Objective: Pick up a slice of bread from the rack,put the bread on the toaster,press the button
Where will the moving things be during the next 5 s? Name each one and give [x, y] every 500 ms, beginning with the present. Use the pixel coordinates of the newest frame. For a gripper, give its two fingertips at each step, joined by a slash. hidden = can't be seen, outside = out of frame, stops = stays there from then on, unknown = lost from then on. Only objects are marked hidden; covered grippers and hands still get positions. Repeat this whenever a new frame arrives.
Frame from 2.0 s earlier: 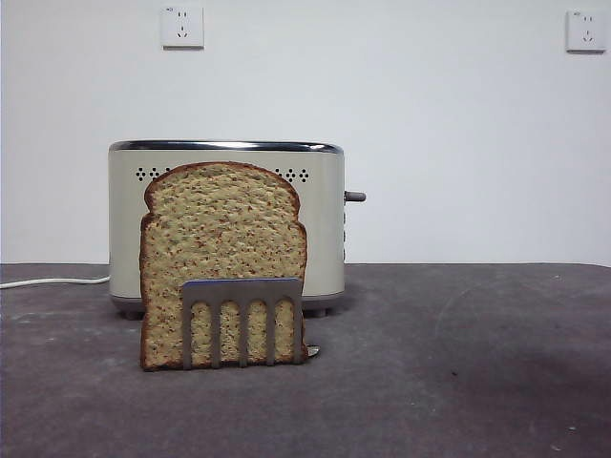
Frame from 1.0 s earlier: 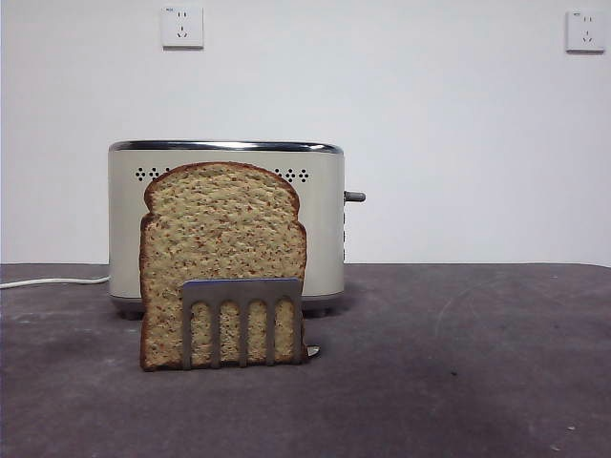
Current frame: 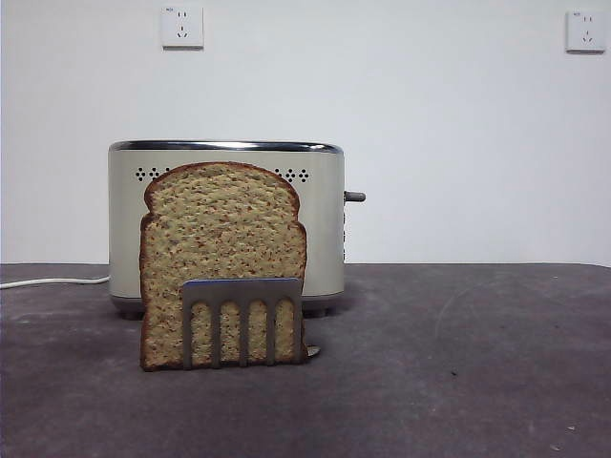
slice of multigrain bread: [223, 267] [223, 267] [223, 267] [223, 267] [223, 267] [225, 232] [232, 129] [221, 9] [214, 54] [229, 104] [224, 148]
left gripper: outside outside [167, 38]/[170, 35] [230, 199]/[226, 201] [224, 201]/[223, 201] [225, 164]/[224, 165] [227, 73]/[226, 74] outside outside [234, 79]/[233, 80] [235, 108]/[234, 109]

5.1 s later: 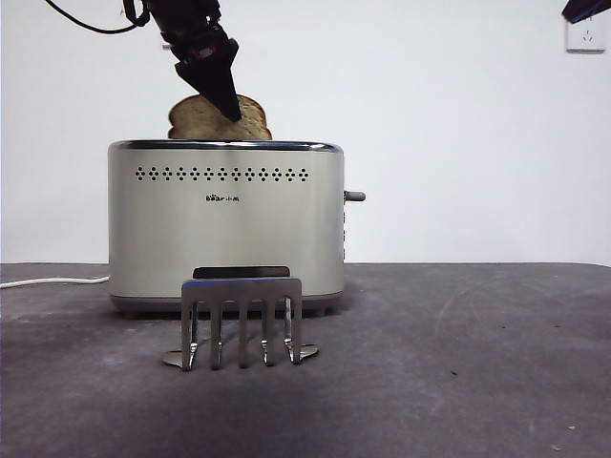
slice of multigrain bread: [221, 159] [222, 158] [222, 158] [222, 161] [222, 177] [222, 198] [221, 199] [220, 169] [220, 158] stops
gray toaster lever: [355, 197] [355, 197] [355, 197] [355, 199] [355, 214] [355, 238] [355, 239] [355, 208] [355, 197] stops
left gripper: [236, 119]/[234, 120] [217, 24]/[194, 19] outside outside outside outside outside outside outside outside outside
right gripper: [564, 14]/[569, 21] [446, 43]/[449, 47] [379, 109]/[381, 113] [355, 164]/[357, 166] [350, 203]/[352, 206] [348, 228]/[350, 230] [350, 228]/[351, 231] [382, 94]/[384, 98] outside outside outside

